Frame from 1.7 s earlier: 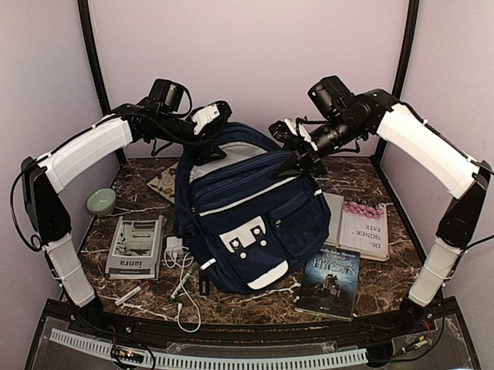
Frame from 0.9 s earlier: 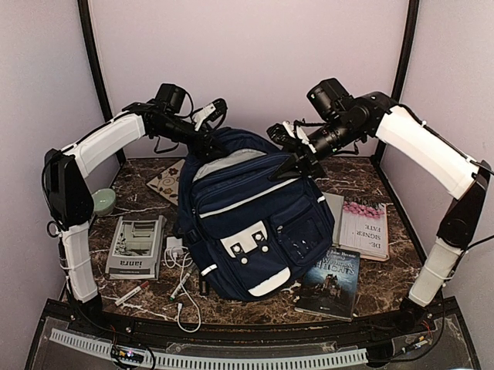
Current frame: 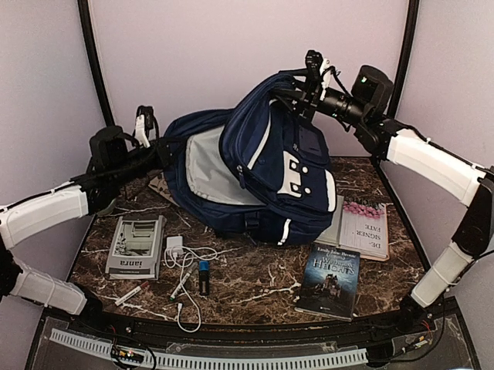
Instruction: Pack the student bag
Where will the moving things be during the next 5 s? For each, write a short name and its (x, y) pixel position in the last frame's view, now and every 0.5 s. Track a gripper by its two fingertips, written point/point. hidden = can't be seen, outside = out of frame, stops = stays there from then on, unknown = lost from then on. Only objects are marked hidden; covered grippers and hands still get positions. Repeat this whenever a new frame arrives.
navy backpack: (253, 170) (232, 207) (225, 217) (220, 209) (226, 213) (235, 220) (235, 220) (238, 224) (243, 232) stops
pale grey book with barcode: (320, 217) (320, 217) (320, 217) (319, 209) (319, 207) (319, 207) (321, 204) (321, 203) hidden hidden hidden
robot's left gripper: (181, 140)/(184, 140) (161, 196)/(164, 195) (159, 202)/(161, 201) (165, 207)/(167, 206) (204, 231)/(219, 238) (194, 234)/(203, 248) (173, 197)/(194, 212) (173, 198)/(190, 211) (205, 183)/(211, 222) (231, 206)/(227, 244) (227, 191)/(228, 195)
robot's right gripper: (272, 91)/(280, 74) (294, 143)/(307, 140) (294, 255)/(304, 255) (272, 215)/(281, 217) (301, 159)/(313, 162) (246, 217)/(259, 204) (226, 254)/(234, 232) (238, 233)/(239, 231) (263, 208)/(264, 205) (267, 205)/(268, 202) (287, 196)/(315, 180)

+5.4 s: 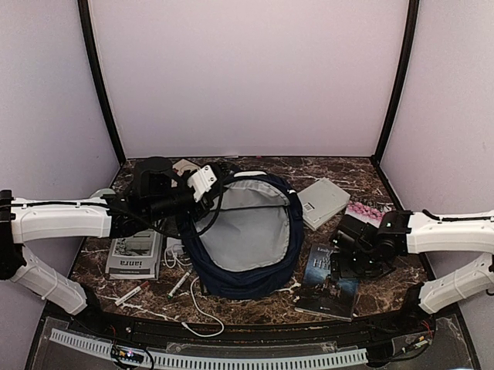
navy backpack: (242, 232) (239, 232) (221, 225) (224, 225) (222, 225) (220, 225) (218, 224) (216, 223) (215, 221) (215, 219) (215, 215)
dark Wuthering Heights book: (329, 282) (312, 280) (291, 263) (292, 257) (287, 257) (276, 257) (270, 257) (270, 257) (270, 257) (271, 257) (272, 251)
robot's left gripper: (223, 185)/(225, 188) (223, 188)/(225, 191) (221, 194)/(223, 196) (222, 194)/(223, 196) (222, 195)/(224, 198) (223, 196)/(225, 198) (214, 184)/(220, 193) (213, 178)/(224, 216) (232, 296)/(230, 307) (241, 282)/(238, 291) (243, 270)/(240, 279)
robot's right gripper: (333, 271)/(363, 270) (314, 272)/(339, 282) (302, 242)/(316, 258) (305, 221)/(324, 235) (296, 249)/(316, 258) (281, 233)/(294, 246) (279, 236)/(293, 248) (279, 243)/(295, 252) (279, 246)/(296, 253) (280, 252)/(299, 258) (277, 244)/(292, 255)

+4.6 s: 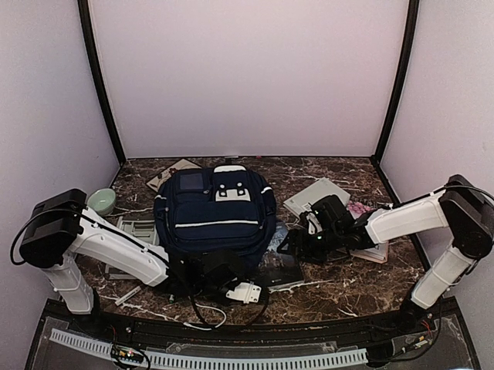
navy backpack: (215, 219) (215, 214) (216, 209) (219, 202) (221, 198) (222, 198) (222, 198) (224, 197) (226, 198) stops
dark Wuthering Heights book: (271, 257) (273, 250) (277, 243) (296, 240) (314, 238) (328, 241) (330, 238) (336, 229) (346, 214) (347, 212) (342, 210)
pale grey book with barcode: (317, 203) (317, 203) (318, 202) (321, 200) (324, 198) (328, 195) stops
robot's left gripper: (242, 277)/(240, 286) (243, 269)/(241, 278) (250, 257)/(247, 266) (270, 240)/(266, 247) (289, 237)/(285, 244) (304, 244)/(300, 252) (305, 243)/(301, 251) (308, 208)/(302, 239) (236, 192)/(244, 210) (231, 203)/(238, 224) (231, 213)/(232, 215)
robot's right gripper: (278, 251)/(297, 258) (278, 243)/(293, 255) (285, 233)/(300, 246) (303, 241)/(319, 253) (320, 233)/(336, 246) (338, 237)/(357, 252) (336, 253)/(353, 265) (348, 246)/(351, 249) (356, 222)/(361, 224) (357, 224)/(362, 227) (355, 225)/(359, 228)

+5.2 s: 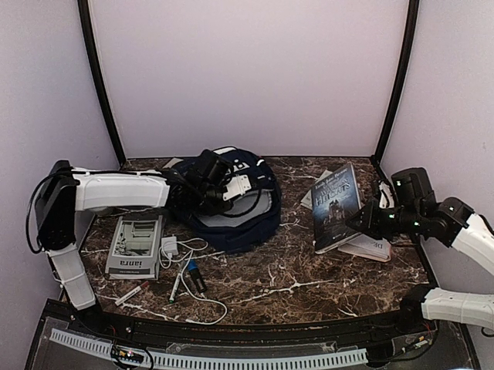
navy backpack: (225, 200) (225, 209) (230, 215) stops
dark Wuthering Heights book: (337, 208) (278, 220) (246, 213) (239, 201) (237, 205) (235, 208) (234, 209) (234, 211) hidden hidden hidden
pale grey book with barcode: (331, 194) (331, 194) (331, 194) (331, 194) (331, 194) (330, 197) (323, 217) (317, 237) (313, 247) stops
robot's left gripper: (226, 193)/(226, 195) (212, 156)/(213, 158) (221, 162)/(222, 164) (213, 161)/(215, 164) (214, 167)/(215, 169) (216, 174)/(218, 176) (213, 172)/(215, 174) (206, 177)/(208, 179) (211, 195)/(220, 216) (264, 226)/(264, 243) (287, 240)/(284, 253)
robot's right gripper: (348, 222)/(353, 224) (288, 226)/(292, 229) (245, 210)/(248, 213) (248, 201)/(262, 209) (320, 151)/(347, 159) (334, 170)/(356, 173) (320, 181)/(335, 183) (286, 213)/(298, 211) (305, 220)/(322, 222) (316, 236)/(336, 238) (317, 245)/(336, 247)

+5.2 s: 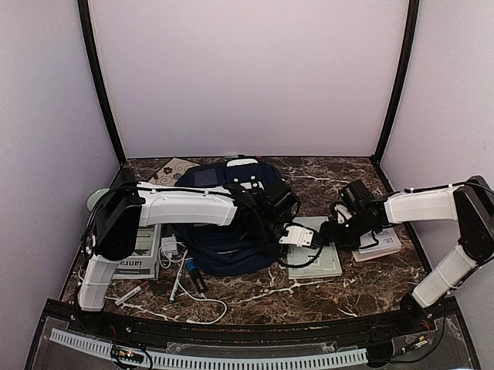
pale grey book with barcode: (313, 247) (313, 247) (312, 247) (311, 247) (312, 240) (324, 231) (336, 208) (339, 207) (339, 210) (303, 228) (262, 237)
robot's left gripper: (292, 241)/(288, 254) (283, 247)/(286, 257) (278, 263)/(288, 265) (285, 266)/(296, 265) (288, 267)/(297, 265) (293, 267)/(300, 266) (300, 249)/(312, 255) (226, 226)/(236, 248) (225, 230)/(226, 237) (222, 194)/(223, 196) (222, 182)/(224, 184)
robot's right gripper: (316, 244)/(334, 247) (316, 244)/(335, 247) (318, 246)/(335, 250) (316, 245)/(333, 251) (318, 229)/(330, 241) (318, 247)/(323, 252) (335, 224)/(339, 227) (342, 215)/(346, 217) (341, 219)/(345, 221) (318, 226)/(322, 228) (259, 239)/(262, 242)

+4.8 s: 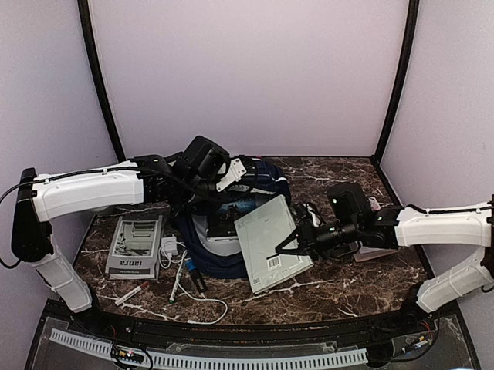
navy backpack: (232, 216) (235, 217) (239, 218) (247, 224) (256, 224) (263, 223) (258, 218) (256, 220) (255, 220) (257, 219) (260, 218)
dark Wuthering Heights book: (233, 212) hidden hidden (249, 217) (260, 221) (270, 224) hidden hidden hidden hidden hidden
pale grey book with barcode: (272, 243) (250, 228) (234, 217) (244, 221) (255, 227) (267, 232) (276, 229) hidden hidden hidden hidden
robot's left gripper: (220, 184)/(221, 187) (222, 180)/(224, 183) (226, 179)/(228, 181) (229, 183)/(231, 186) (233, 187)/(235, 190) (269, 202)/(270, 206) (282, 197)/(289, 208) (208, 173)/(231, 190) (183, 216)/(199, 220) (195, 232)/(203, 234) (198, 216)/(210, 227)
robot's right gripper: (278, 250)/(281, 252) (227, 211)/(233, 218) (249, 216)/(268, 223) (280, 224)/(297, 232) (286, 228)/(289, 229) (313, 205)/(314, 205) (289, 178)/(296, 180) (329, 178)/(342, 181) (318, 235)/(326, 237) (317, 199)/(320, 200) (294, 193)/(304, 193)

